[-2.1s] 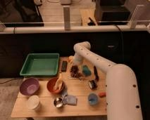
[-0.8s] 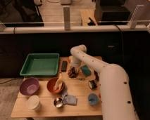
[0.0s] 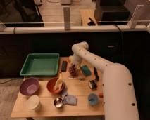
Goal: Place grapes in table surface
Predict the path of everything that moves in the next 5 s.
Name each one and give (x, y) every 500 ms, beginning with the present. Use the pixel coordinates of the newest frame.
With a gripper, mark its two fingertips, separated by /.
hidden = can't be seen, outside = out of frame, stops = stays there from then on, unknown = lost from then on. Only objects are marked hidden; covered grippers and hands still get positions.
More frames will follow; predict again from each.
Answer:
bunch of purple grapes: (73, 70) (72, 67) (72, 64) (71, 63) (72, 64) (73, 66) (72, 68) (72, 70) (71, 71) stops
robot's right gripper: (73, 68)/(73, 68) (73, 66)/(73, 65) (73, 62)/(72, 62) (73, 61)/(72, 60) (73, 62)/(72, 61) (74, 64)/(73, 63) (74, 67)/(71, 65) (77, 71)/(67, 64) stops

